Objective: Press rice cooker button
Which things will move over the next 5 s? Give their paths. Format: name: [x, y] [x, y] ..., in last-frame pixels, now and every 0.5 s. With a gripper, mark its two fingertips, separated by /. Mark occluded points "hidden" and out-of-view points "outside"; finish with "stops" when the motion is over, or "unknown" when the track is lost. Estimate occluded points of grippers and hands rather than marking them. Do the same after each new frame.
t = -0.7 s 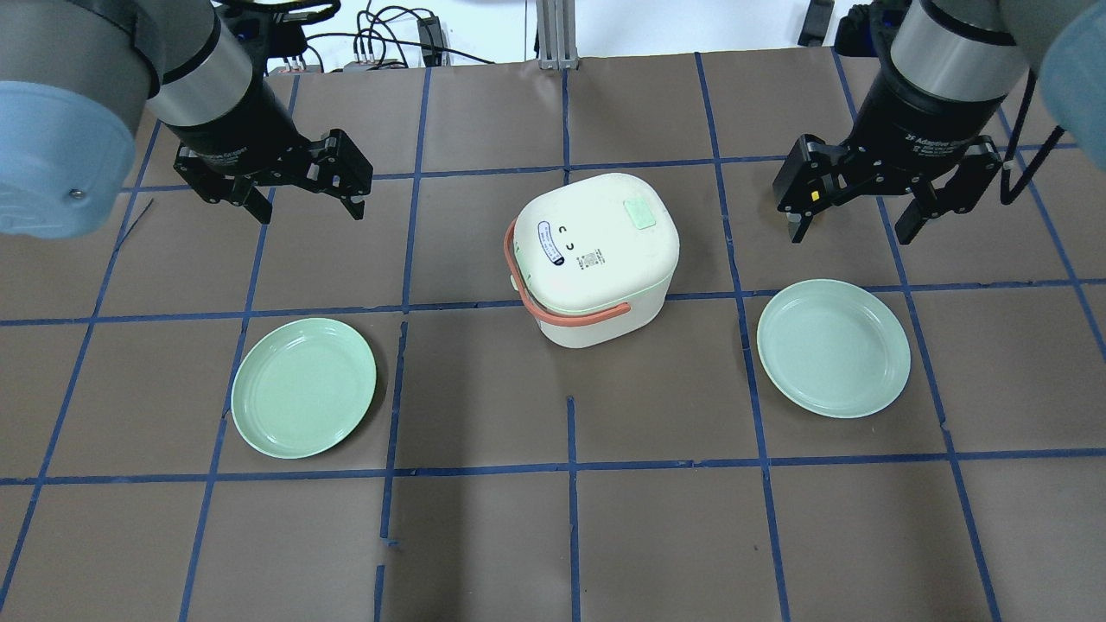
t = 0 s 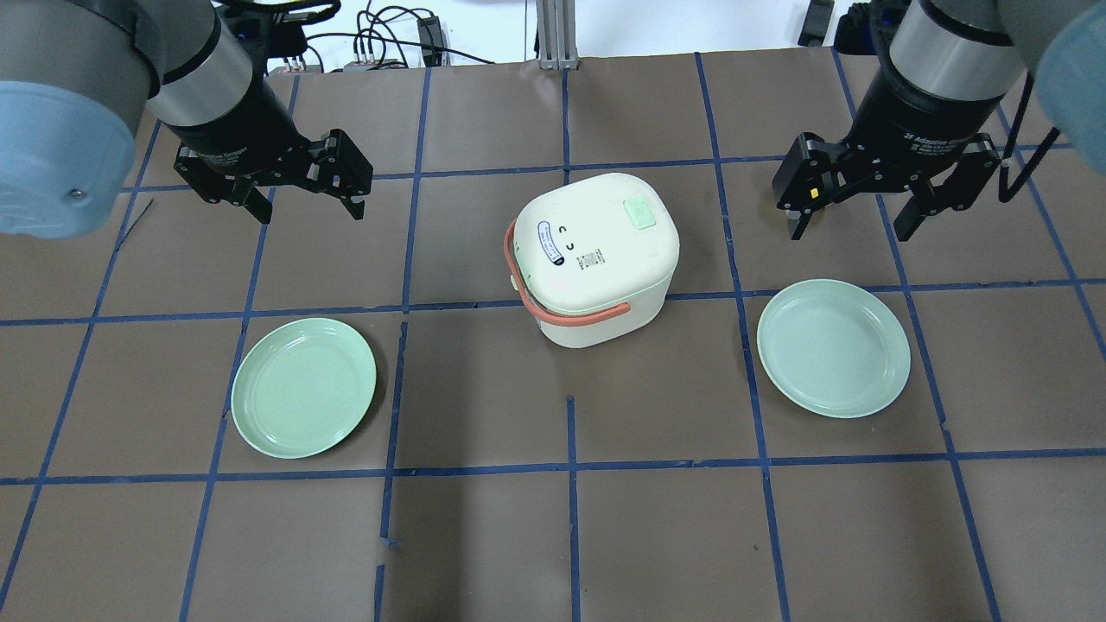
white rice cooker lid: [596, 240] [596, 240] [596, 240] [596, 240] [596, 240] [596, 240] [596, 240] [596, 238] [596, 235] [538, 214] [531, 213]
robot's right gripper: [797, 231]/[894, 232] [761, 212]/[853, 214] [675, 196]/[735, 195] [668, 191]/[668, 191] [655, 186]/[655, 186] [652, 198]/[652, 198] [651, 207]/[651, 207] [639, 210]/[640, 210] [640, 191]/[645, 191] [653, 111]/[682, 111] [734, 99]/[828, 99]

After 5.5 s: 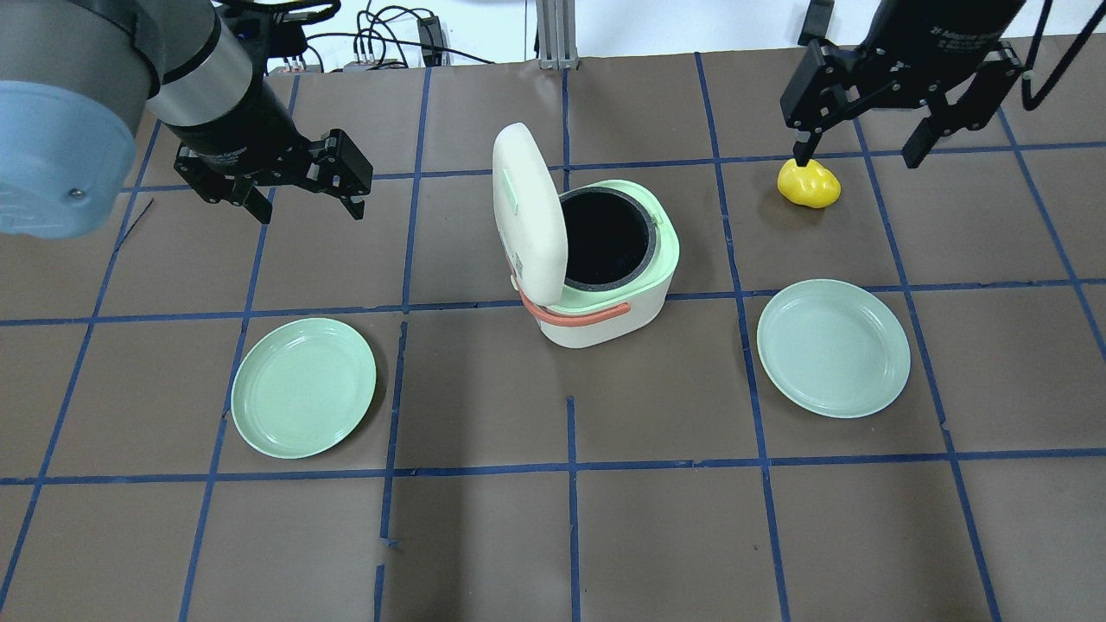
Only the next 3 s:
robot's right gripper: [803, 159]/[903, 160] [818, 179]/[918, 180] [799, 154]/[895, 154] [761, 159]/[854, 156] [754, 198]/[845, 196] [753, 222]/[842, 220] [752, 220]/[841, 218]

